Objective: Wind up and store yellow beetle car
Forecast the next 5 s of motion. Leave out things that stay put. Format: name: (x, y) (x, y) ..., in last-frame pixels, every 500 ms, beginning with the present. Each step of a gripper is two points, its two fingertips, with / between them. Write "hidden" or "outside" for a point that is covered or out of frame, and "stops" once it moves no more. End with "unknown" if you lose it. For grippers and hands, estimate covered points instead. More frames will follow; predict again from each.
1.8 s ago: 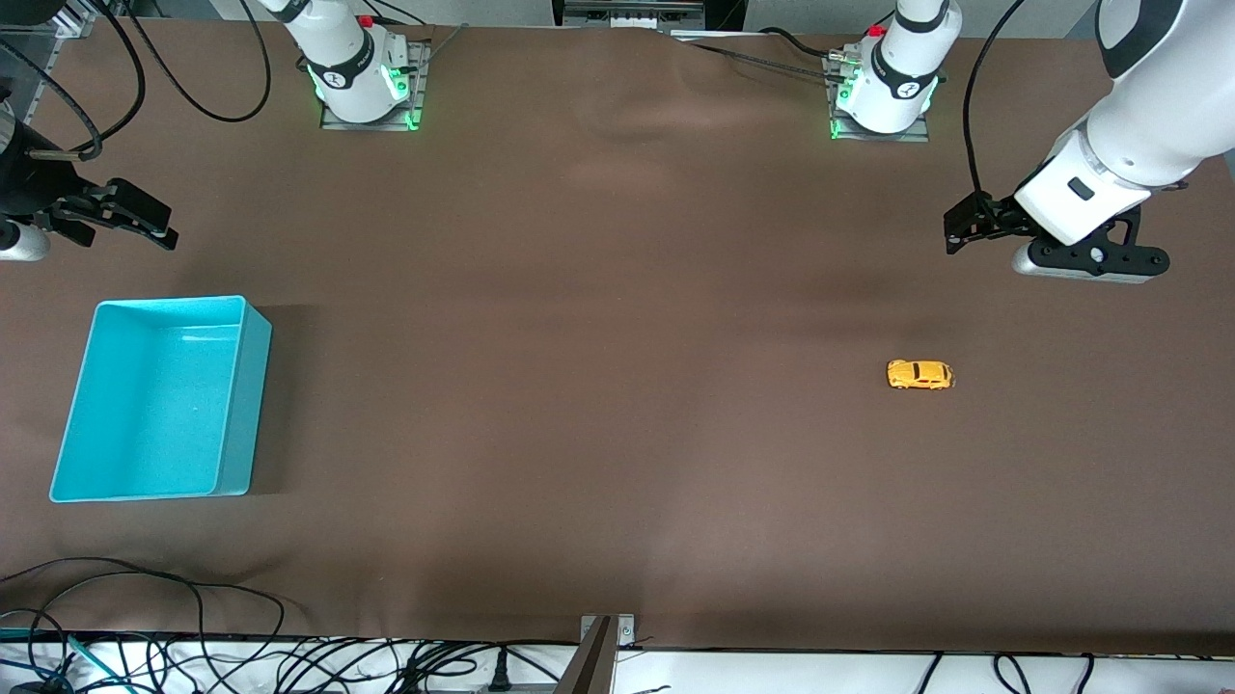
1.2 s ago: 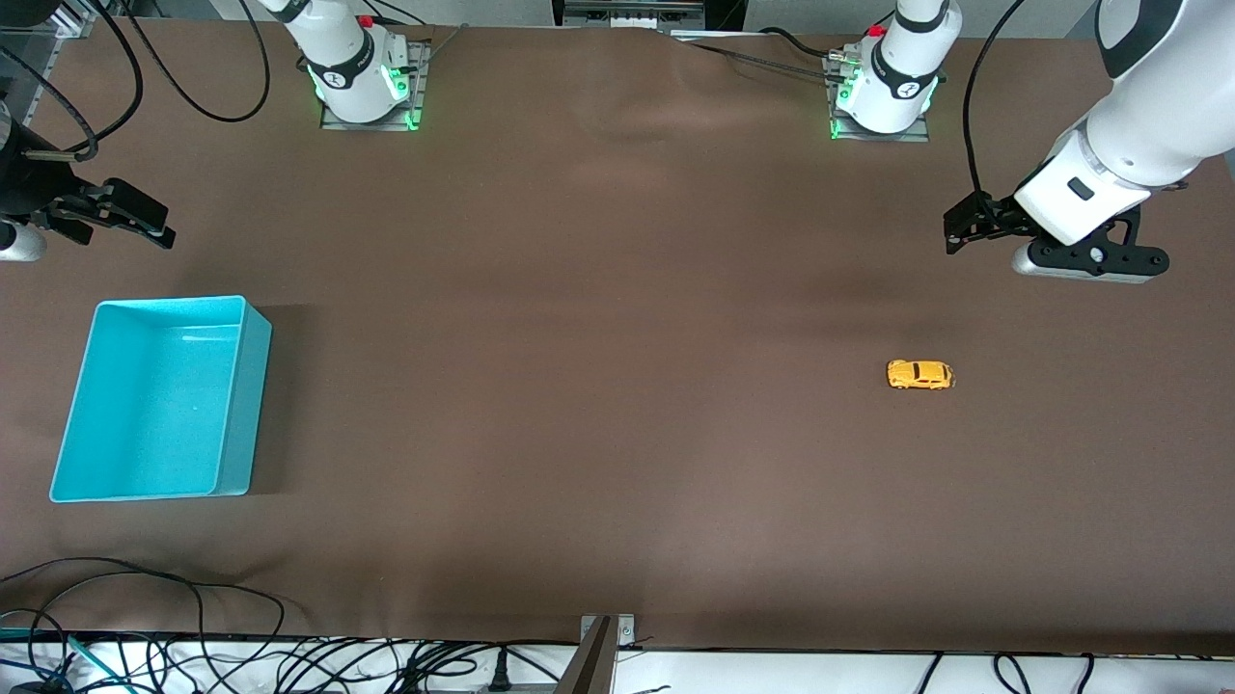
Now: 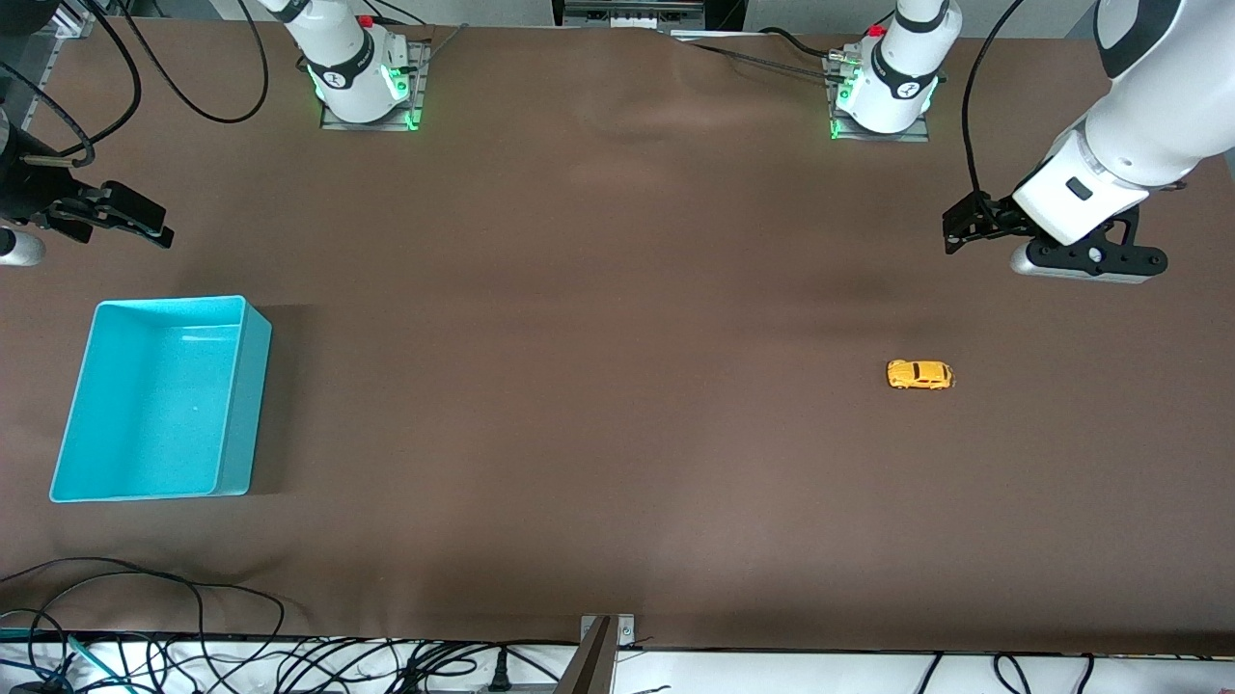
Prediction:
yellow toy beetle car: (919, 374) (919, 374) (919, 374) (919, 374) (919, 374) (919, 374) (919, 374) (918, 374) (917, 374) (915, 374) (869, 372)
robot's left gripper: (950, 246)/(1022, 252) (950, 246)/(1022, 252) (949, 247)/(1021, 254) (949, 244)/(1015, 276) (969, 281)/(1015, 330) (950, 342)/(968, 397) (940, 358)/(946, 410) (925, 350)/(928, 399) (919, 361)/(919, 386) (916, 363)/(915, 383) (861, 360)/(860, 380)

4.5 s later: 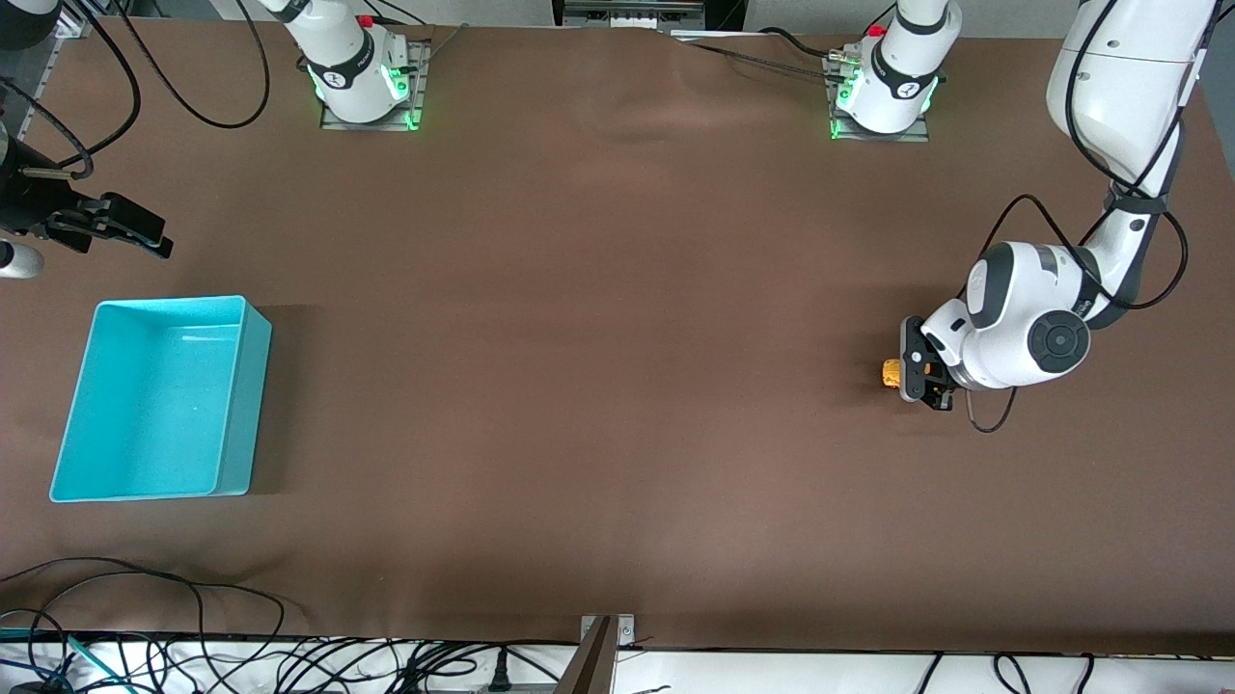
yellow toy beetle car: (915, 374) (869, 372) (882, 370) (958, 375) (1014, 374) (1021, 373) (904, 377) (736, 383) (394, 425) (311, 442) (313, 443)
robot's left gripper: (915, 363)/(915, 383) (859, 359)/(858, 379) (876, 359)/(875, 378) (957, 365)/(957, 384) (1021, 362)/(1024, 381) (1023, 356)/(1026, 382) (1057, 327)/(1057, 382) (1043, 323)/(1053, 382) (1030, 318)/(1050, 375) (1008, 294)/(1044, 346) (978, 290)/(1029, 329)
robot's right gripper: (90, 246)/(165, 251) (84, 245)/(159, 250) (75, 244)/(149, 251) (75, 248)/(148, 256) (83, 257)/(154, 265) (83, 257)/(154, 265) (93, 264)/(163, 272) (101, 268)/(171, 275) (130, 285)/(199, 290) (129, 287)/(199, 291) (157, 333)/(226, 312)

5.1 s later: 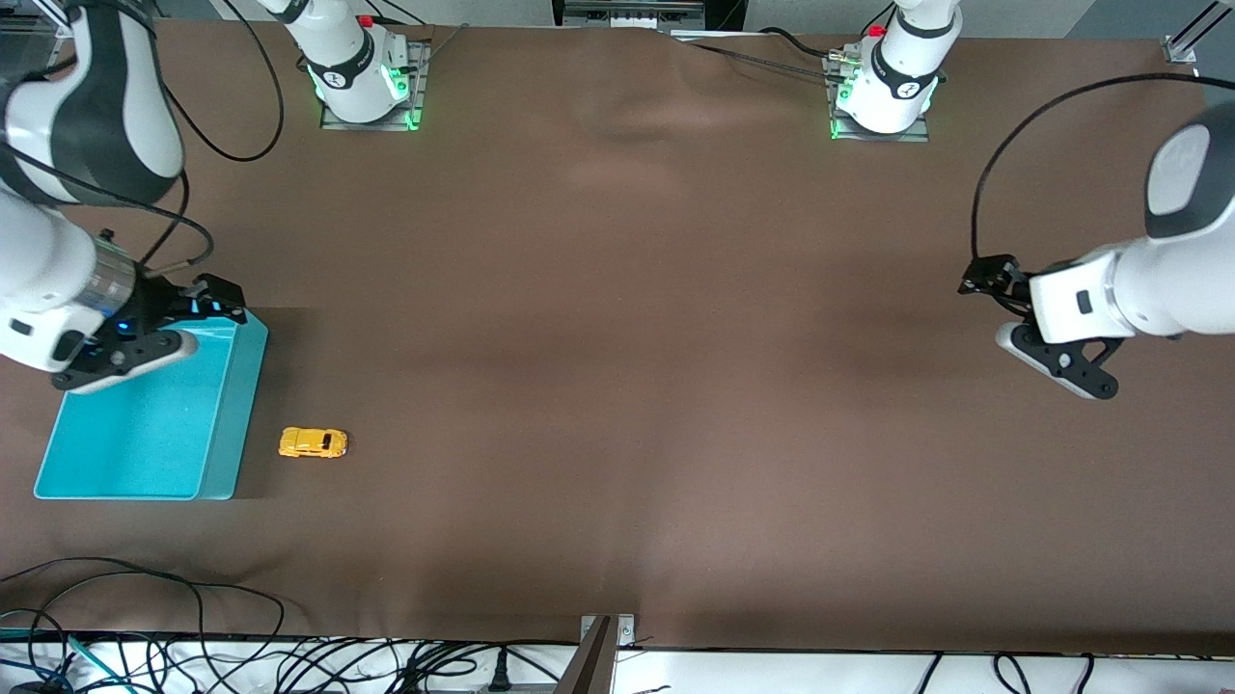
yellow toy beetle car: (313, 443) (313, 443) (313, 443) (313, 443) (313, 443) (313, 443) (315, 447) (301, 444) (241, 427) (193, 418) (172, 407)
robot's left gripper: (966, 286)/(1021, 321) (966, 280)/(1033, 300) (969, 284)/(1038, 298) (941, 281)/(1012, 293) (942, 264)/(1012, 274) (950, 267)/(1020, 275) (966, 271)/(1037, 277) stops
robot's right gripper: (173, 344)/(240, 319) (211, 398)/(266, 355) (236, 438)/(276, 389) (262, 457)/(294, 408) (285, 463)/(313, 415) (296, 463)/(321, 419) (304, 457)/(317, 434) (297, 457)/(311, 432) (226, 440)/(239, 412) (159, 432)/(169, 403) (158, 419)/(165, 392)

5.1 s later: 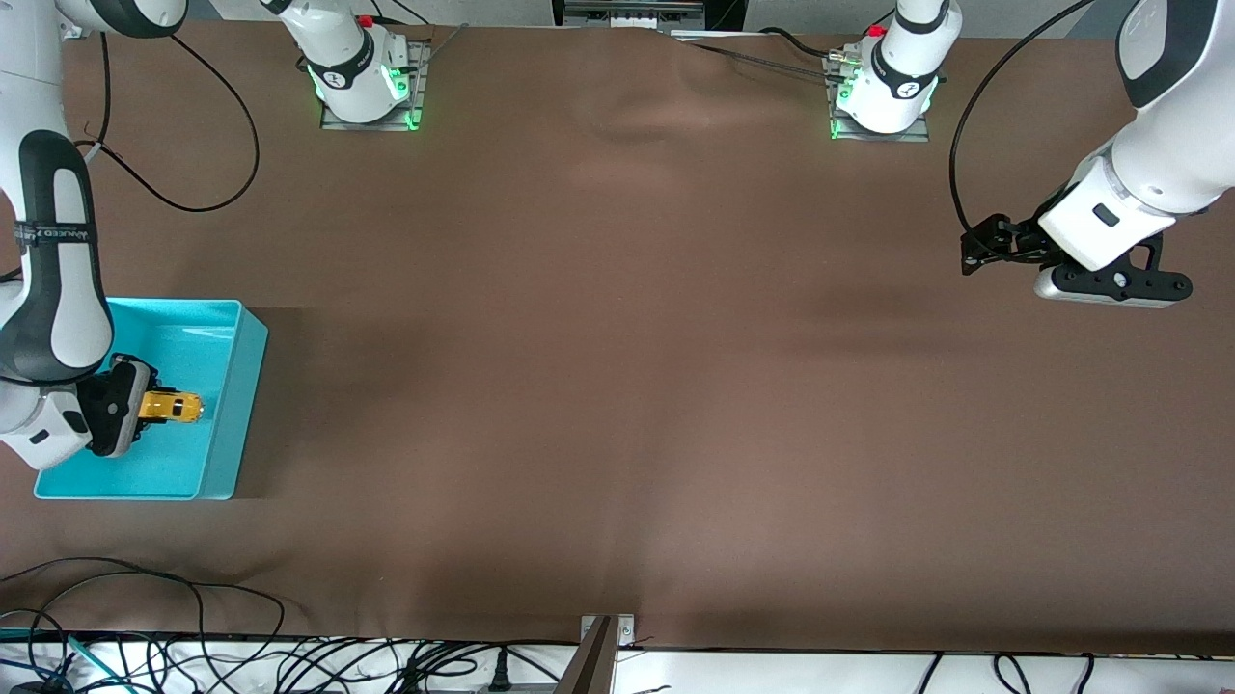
yellow toy beetle car: (168, 405) (178, 409) (190, 411) (200, 411) stops
robot's right gripper: (161, 418)/(168, 392) (175, 421)/(181, 395) (197, 425)/(203, 400) (187, 438)/(199, 389) (139, 440)/(164, 386) (116, 420)/(156, 370) (101, 411)/(155, 370) (106, 369)/(170, 347) (96, 334)/(165, 322) (119, 306)/(193, 297) (118, 255)/(192, 254)

